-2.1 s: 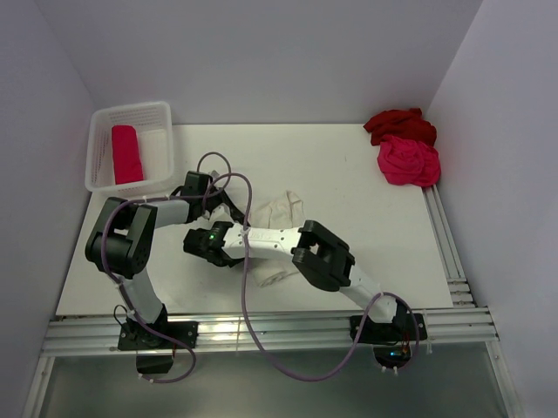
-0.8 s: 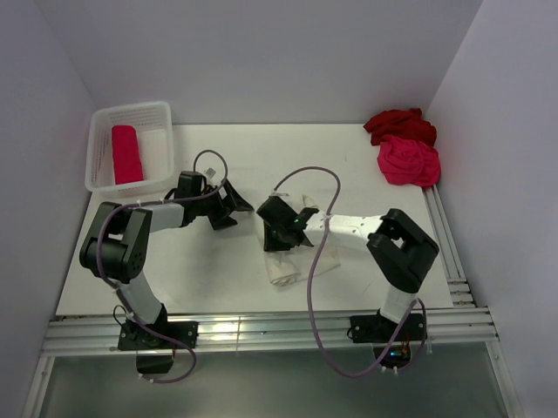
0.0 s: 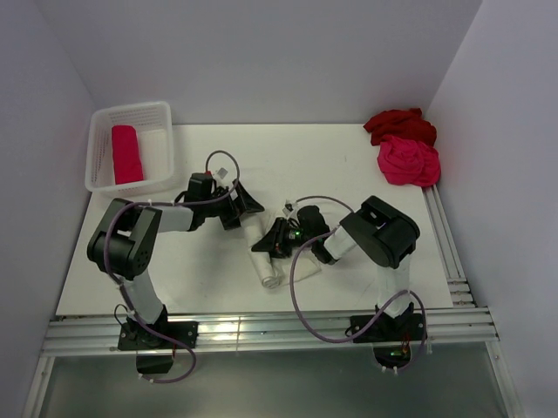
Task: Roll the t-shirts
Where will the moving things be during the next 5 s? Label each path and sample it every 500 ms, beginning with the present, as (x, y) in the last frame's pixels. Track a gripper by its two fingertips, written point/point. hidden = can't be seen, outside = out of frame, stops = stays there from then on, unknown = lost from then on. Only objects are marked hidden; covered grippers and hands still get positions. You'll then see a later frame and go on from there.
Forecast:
robot's left gripper: (249, 222)/(263, 209) (248, 226)/(263, 215) (250, 228)/(258, 222) (259, 225)/(259, 224) (256, 222)/(258, 221) (258, 228)/(260, 226) (258, 228)/(260, 227) (258, 230)/(260, 229) (253, 219)/(255, 218) (250, 218)/(252, 217) (245, 217)/(246, 215)
robot's right gripper: (252, 250)/(255, 252) (255, 250)/(257, 253) (256, 250)/(258, 254) (256, 250)/(257, 253) (256, 248)/(260, 252) (261, 259)/(267, 263) (258, 280)/(265, 283) (264, 298)/(271, 300) (281, 310)/(290, 314) (283, 266)/(294, 270) (264, 229)/(282, 227)

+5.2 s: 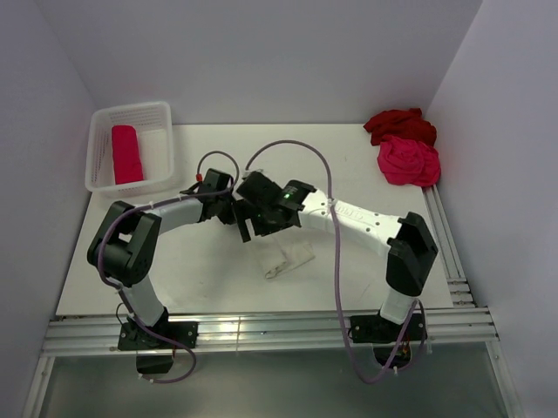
robot's left gripper: (245, 217)/(246, 216) (243, 217)/(244, 215) (243, 217)/(244, 215) (243, 217)/(245, 215) (243, 217)/(245, 215) (243, 217)/(245, 216) (243, 217)/(245, 215) (232, 225)/(248, 209) (233, 218)/(249, 200) (241, 213)/(255, 197) (252, 208)/(264, 196)
robot's right gripper: (246, 238)/(273, 229) (239, 244)/(263, 230) (243, 239)/(264, 228) (246, 262)/(265, 247) (249, 258)/(266, 242) (250, 251)/(265, 238) (261, 242)/(261, 242) (272, 237)/(272, 237) (269, 233)/(270, 233) stops

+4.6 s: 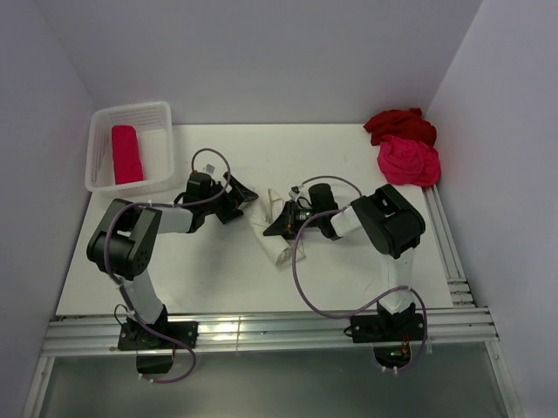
robot's left gripper: (243, 212)/(257, 196) (255, 207)/(265, 197) (261, 203)/(264, 200) (261, 202)/(265, 200) (260, 202)/(264, 200) (257, 204)/(261, 202) (259, 206)/(262, 204) stops
robot's right gripper: (265, 235)/(265, 236) (266, 234)/(266, 235) (265, 231)/(269, 237) (271, 242)/(277, 247) (278, 256)/(288, 262) (285, 212)/(295, 219) (280, 200)/(290, 207) (275, 202)/(280, 205) (276, 196)/(276, 196) (275, 186)/(283, 191) (279, 197)/(296, 200)

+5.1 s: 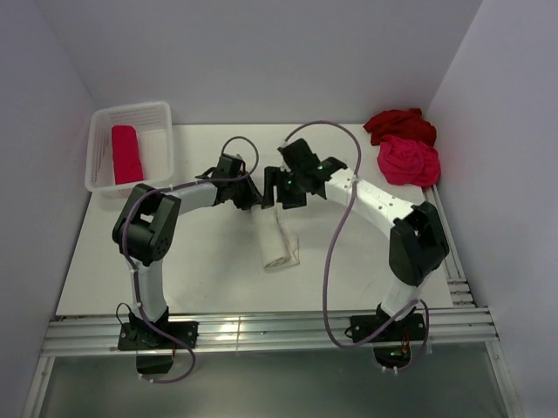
robot's left gripper: (261, 205)/(265, 203) (261, 207)/(265, 204) (260, 208)/(264, 205) (260, 208)/(264, 205) (260, 209)/(264, 206) (261, 211)/(265, 208) (252, 215)/(269, 199) (252, 215)/(267, 201) (259, 216)/(273, 205) stops
robot's right gripper: (264, 206)/(284, 207) (250, 237)/(275, 228) (256, 231)/(277, 221) (254, 231)/(275, 223) (259, 246)/(275, 237) (266, 245)/(272, 241) (275, 245)/(282, 245) (263, 244)/(267, 246) (260, 245)/(263, 248) (260, 245)/(263, 247) (272, 252)/(282, 256)

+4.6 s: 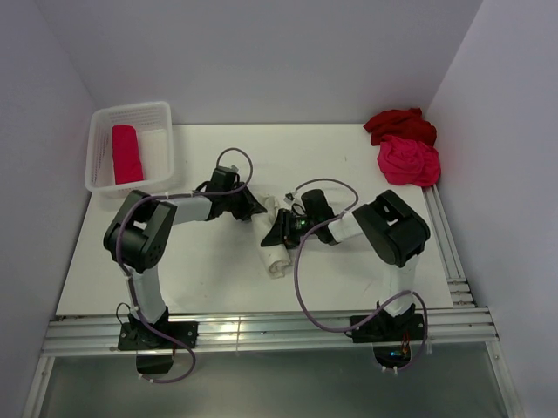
robot's left gripper: (261, 213)/(264, 210) (257, 215)/(261, 212) (252, 213)/(255, 210) (245, 215)/(247, 211) (244, 220)/(246, 216) (244, 219)/(246, 215) (246, 218)/(248, 213) (246, 218)/(248, 213) (245, 220)/(248, 213) (219, 229)/(232, 210) (222, 223)/(236, 208)
robot's right gripper: (262, 245)/(267, 248) (277, 257)/(287, 261) (291, 280)/(301, 284) (300, 271)/(313, 287) (287, 250)/(298, 270) (284, 246)/(294, 266) (279, 251)/(291, 271) (276, 253)/(283, 266) (286, 255)/(286, 255) (305, 247)/(305, 247) (310, 246)/(310, 246)

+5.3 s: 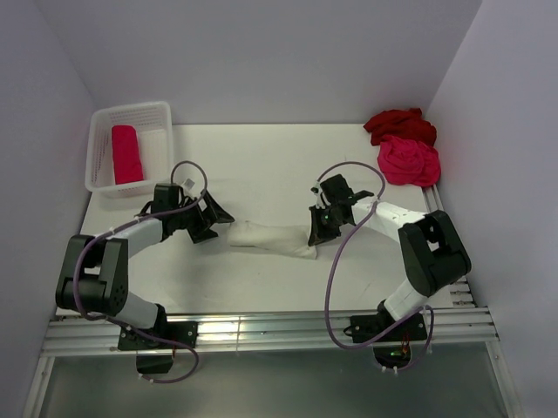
white t-shirt: (273, 239) (272, 239) (272, 239) (270, 237) (268, 235) (268, 236) (266, 234) (254, 203) (225, 166) (198, 163) (180, 162)
robot's left gripper: (217, 234)/(233, 220) (223, 244)/(236, 229) (235, 242)/(239, 237) (234, 234)/(234, 234) (230, 235)/(231, 235) (230, 235)/(230, 235) (229, 234)/(229, 233) (219, 201)/(219, 200) (192, 161)/(192, 160) (148, 151)/(148, 151) (167, 171)/(167, 171)
robot's right gripper: (311, 244)/(311, 244) (311, 244)/(311, 244) (311, 244)/(311, 244) (306, 243)/(312, 243) (299, 241)/(317, 250) (298, 234)/(307, 242) (298, 235)/(300, 237) (285, 208)/(288, 210) (256, 173)/(258, 175) (200, 170)/(202, 172) (205, 178)/(205, 178)

